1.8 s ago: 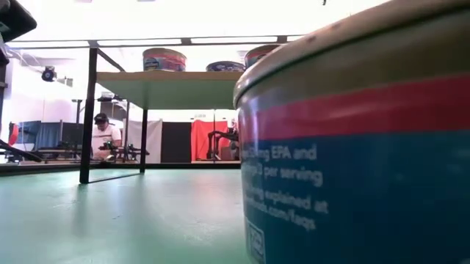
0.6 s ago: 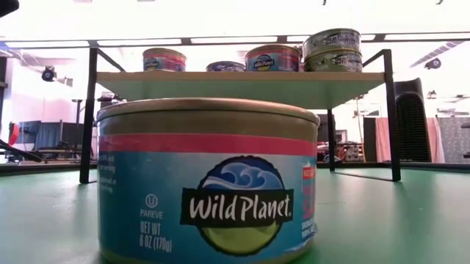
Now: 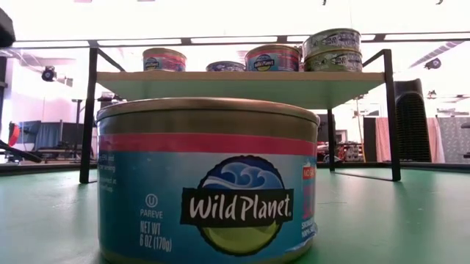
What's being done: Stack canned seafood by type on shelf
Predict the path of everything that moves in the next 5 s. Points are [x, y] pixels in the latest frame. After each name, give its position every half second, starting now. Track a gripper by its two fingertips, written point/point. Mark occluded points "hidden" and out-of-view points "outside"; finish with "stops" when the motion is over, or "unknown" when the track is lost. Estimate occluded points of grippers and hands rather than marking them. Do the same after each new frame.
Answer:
blue and pink Wild Planet salmon can: [208, 181] [208, 181] [185, 180] [171, 183] [172, 184] [177, 186] [181, 187] hidden hidden hidden [275, 10]
left gripper: outside [50, 54]/[22, 59] [85, 186]/[111, 153] [84, 204]/[137, 172] [85, 200]/[146, 171] [88, 197]/[155, 170] [91, 195]/[164, 169] outside outside outside outside
right gripper: outside [354, 197]/[316, 157] [221, 166]/[221, 145] [134, 186]/[184, 159] [115, 200]/[183, 165] [109, 209]/[187, 169] [104, 218]/[190, 172] outside outside outside [275, 0]/[305, 12]

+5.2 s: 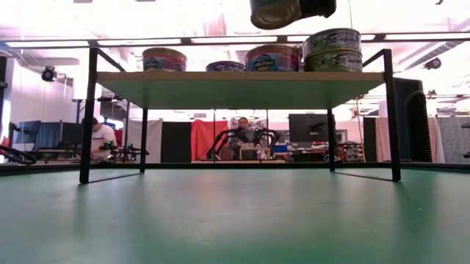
blue and pink Wild Planet salmon can: [275, 10] [277, 21] [275, 29] [271, 32] [266, 33] [264, 32] [267, 30] [270, 28] stops
left gripper: outside outside [273, 12]/[257, 15] [271, 19]/[256, 21] [269, 27]/[254, 29] [268, 31]/[253, 32] [270, 30]/[255, 31] stops
right gripper: [275, 0]/[305, 12] [268, 17]/[307, 30] [264, 29]/[303, 41] [259, 33]/[300, 46] [254, 36]/[297, 50] [254, 37]/[296, 51] [257, 34]/[298, 50] [261, 30]/[301, 49] [276, 36]/[306, 50] [284, 33]/[305, 47] [288, 23]/[307, 32]

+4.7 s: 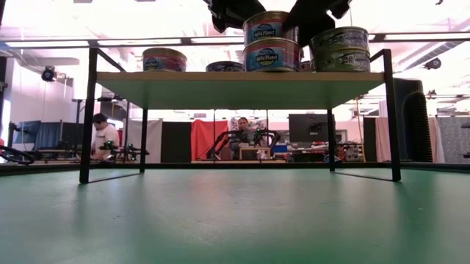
blue and pink Wild Planet salmon can: [270, 28] [275, 31] [276, 35] [275, 38] stops
teal skipjack tuna can: hidden hidden hidden hidden hidden hidden hidden hidden [22, 185] [68, 187] [145, 191]
left gripper: [272, 29]/[255, 32] [274, 28]/[257, 34] [278, 21]/[261, 24] [283, 10]/[266, 7] outside outside outside outside outside outside outside
right gripper: [284, 28]/[303, 44] [291, 19]/[309, 24] [295, 10]/[312, 9] [296, 4]/[312, 4] outside outside outside outside outside outside outside

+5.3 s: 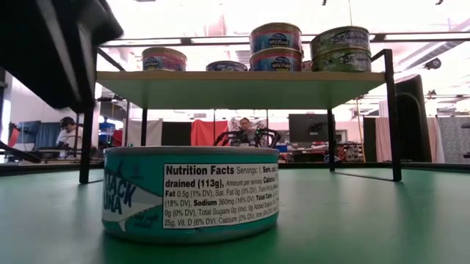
teal skipjack tuna can: [191, 194] [191, 194] [191, 194] [222, 197] [275, 203] [321, 208] [352, 213] [348, 208] [350, 201] stops
left gripper: [81, 111]/[93, 107] [62, 159]/[108, 149] [38, 199]/[118, 166] [105, 237]/[152, 182] [220, 263]/[198, 191] [263, 263]/[228, 190] [294, 263]/[246, 194] [300, 263]/[246, 191] [316, 263]/[252, 188] [336, 263]/[268, 189] [352, 263]/[283, 191]
right gripper: outside [374, 89]/[366, 82] [317, 132]/[301, 123] [321, 165]/[289, 147] [363, 205]/[312, 172] [421, 215]/[344, 172] [469, 227]/[378, 176] [469, 233]/[363, 176] [469, 235]/[352, 176] stops

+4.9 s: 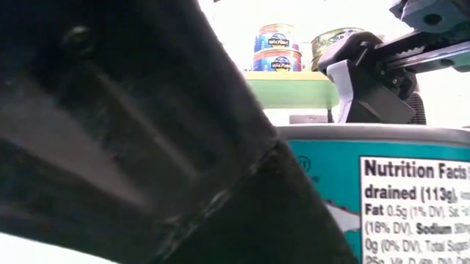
blue and pink Wild Planet salmon can: [275, 38] [275, 38] [275, 38] [275, 38] [275, 38] [275, 38] [275, 38] [275, 38] [282, 39] stops
teal skipjack tuna can: [349, 204] hidden hidden hidden hidden hidden [195, 40] [200, 57] [211, 61] [217, 65] [218, 65]
left gripper: [352, 263]/[283, 191] outside outside outside outside outside [205, 45]/[170, 52] [206, 62]/[167, 69] [194, 26]/[168, 46] outside outside
right gripper: [469, 235]/[349, 176] outside outside outside outside outside [217, 16]/[207, 23] [214, 40]/[208, 45] [222, 49]/[212, 49] [212, 23]/[204, 28] outside

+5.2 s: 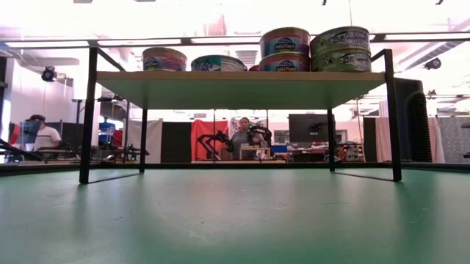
blue and yellow yellowfin tuna can: hidden hidden hidden hidden hidden hidden [457, 198] [331, 196] [168, 187] [168, 187] [174, 187]
left gripper: outside [48, 51]/[37, 46] [36, 62]/[24, 56] [25, 71]/[13, 63] [17, 69]/[7, 63] [9, 67]/[1, 62] [75, 114]/[67, 105] [53, 185]/[74, 166] [0, 242]/[0, 217] [0, 213]/[57, 183] [0, 231]/[84, 191]
right gripper: outside outside outside outside outside outside outside outside [430, 216]/[408, 208] [320, 182]/[302, 175] [299, 186]/[278, 169]

